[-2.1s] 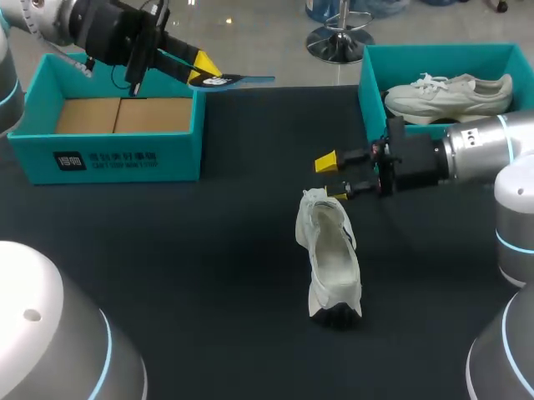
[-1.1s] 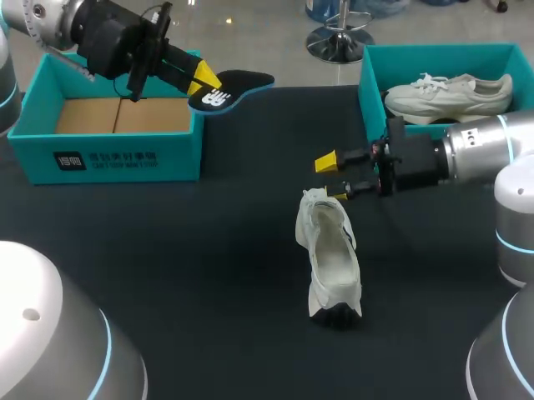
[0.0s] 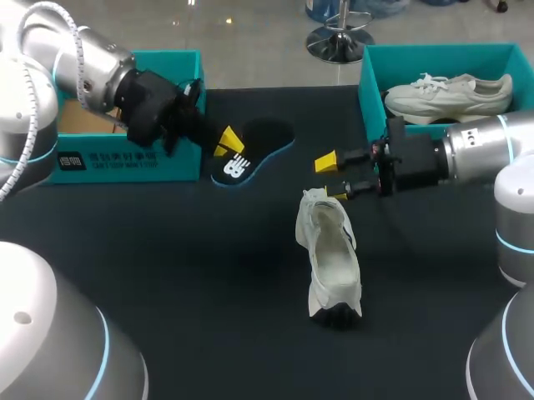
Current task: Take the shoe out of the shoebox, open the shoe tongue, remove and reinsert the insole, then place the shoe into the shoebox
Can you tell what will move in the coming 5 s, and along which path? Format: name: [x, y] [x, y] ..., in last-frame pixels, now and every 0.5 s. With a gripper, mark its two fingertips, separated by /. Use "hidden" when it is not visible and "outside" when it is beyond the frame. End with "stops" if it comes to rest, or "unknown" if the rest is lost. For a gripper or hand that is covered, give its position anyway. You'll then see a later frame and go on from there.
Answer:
black insole with blue edge: [255, 151] [270, 166] [295, 186] [307, 187] [317, 188] [320, 185] [321, 188] [321, 188] [321, 188] [319, 191] [318, 193]
left gripper: [243, 150]/[231, 156] [259, 168]/[249, 173] [285, 188]/[275, 194] [296, 191]/[287, 197] [305, 192]/[296, 199] [302, 188]/[293, 199] [276, 144]/[255, 163] [260, 116]/[226, 135] [265, 115]/[224, 129] [274, 120]/[229, 134] [283, 126]/[233, 138]
right gripper: [315, 166]/[325, 195] [315, 166]/[325, 195] [315, 166]/[325, 195] [317, 170]/[324, 193] [318, 174]/[324, 190] [319, 177]/[323, 187] [320, 177]/[323, 186] [320, 177]/[323, 186] [319, 179]/[322, 187] [318, 181]/[321, 189] [316, 184]/[320, 192]

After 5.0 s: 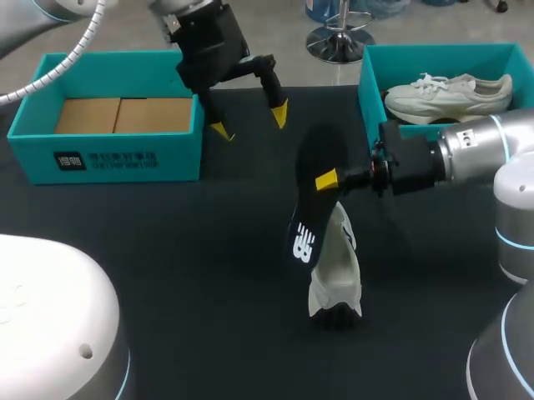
left gripper: [283, 126]/[233, 138] [284, 125]/[234, 137] [284, 124]/[234, 136] [266, 117]/[223, 138] [231, 119]/[202, 153] [219, 127]/[203, 169] [223, 127]/[210, 171] [252, 150]/[244, 192] [296, 154]/[287, 195] [308, 161]/[300, 194] [314, 171]/[307, 191]

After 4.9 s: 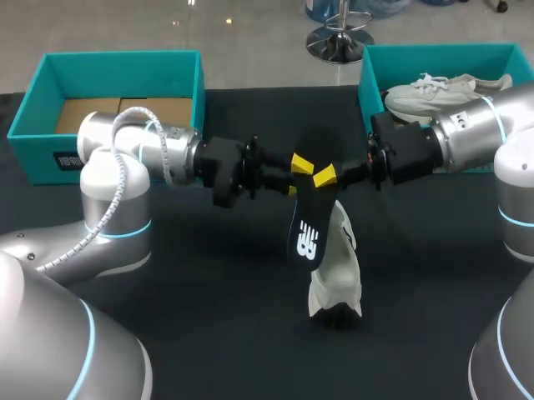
black insole with blue edge: [315, 196] [315, 202] [311, 200] [293, 194] [280, 193] [278, 191] [278, 191] [278, 191] [277, 191] [278, 199] [281, 219]
left gripper: [314, 170]/[306, 192] [314, 175]/[309, 186] [310, 174]/[305, 185] [293, 169]/[287, 180] [282, 167]/[275, 178] [281, 166]/[273, 177] [281, 166]/[273, 177] [280, 166]/[273, 177] [280, 166]/[273, 177] [282, 175]/[274, 185] [286, 198]/[275, 207]
right gripper: [314, 182]/[318, 189] [315, 183]/[319, 191] [312, 178]/[321, 196] [332, 164]/[349, 191] [370, 148]/[402, 173] [386, 146]/[427, 166] [425, 148]/[471, 160] [460, 150]/[507, 156] [476, 152]/[523, 153] [486, 152]/[532, 152] [486, 152]/[532, 152]

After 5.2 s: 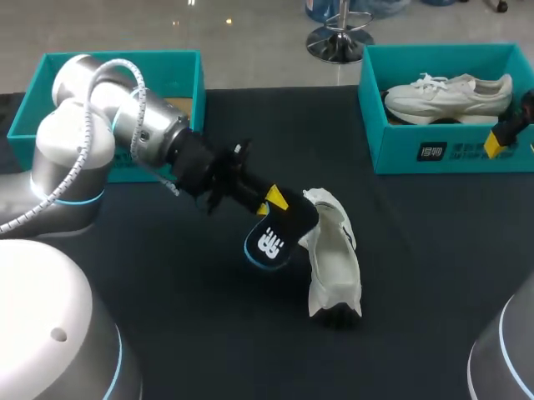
black insole with blue edge: [282, 227] [301, 252] [325, 270] [329, 269] [331, 269] [333, 265] [330, 262] [332, 262] stops
left gripper: [288, 208]/[276, 216] [306, 233]/[295, 241] [327, 253]/[315, 261] [329, 254]/[318, 262] [330, 256]/[319, 263] [332, 251]/[322, 258] [339, 241]/[321, 257] [337, 244]/[323, 257] [333, 251]/[325, 256] [328, 252]/[320, 257] [334, 245]/[323, 257]

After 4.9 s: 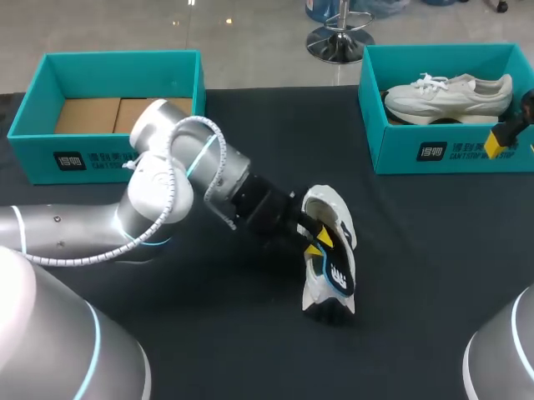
black insole with blue edge: [335, 258] [333, 258] [335, 258] [333, 253] [333, 252] [335, 252] [335, 250] [332, 245] stops
left gripper: [333, 247]/[324, 256] [340, 238]/[319, 262] [334, 254]/[324, 262] [330, 251]/[322, 256] [331, 251]/[323, 257] [334, 252]/[325, 259] [333, 251]/[325, 257] [331, 248]/[323, 254] [337, 247]/[319, 262] [335, 253]/[323, 264] [333, 251]/[323, 256]

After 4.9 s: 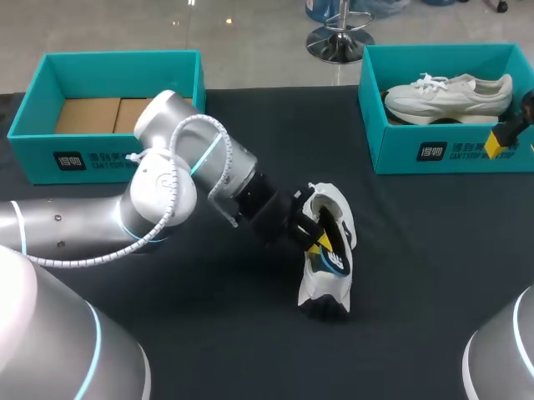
left gripper: [332, 251]/[325, 255] [337, 249]/[319, 262] [336, 253]/[320, 267] [330, 255]/[321, 262] [330, 252]/[319, 261] [335, 248]/[316, 263] [331, 250]/[318, 261] [328, 252]/[320, 258] [333, 244]/[313, 260] [341, 231]/[301, 261] [338, 227]/[291, 253]

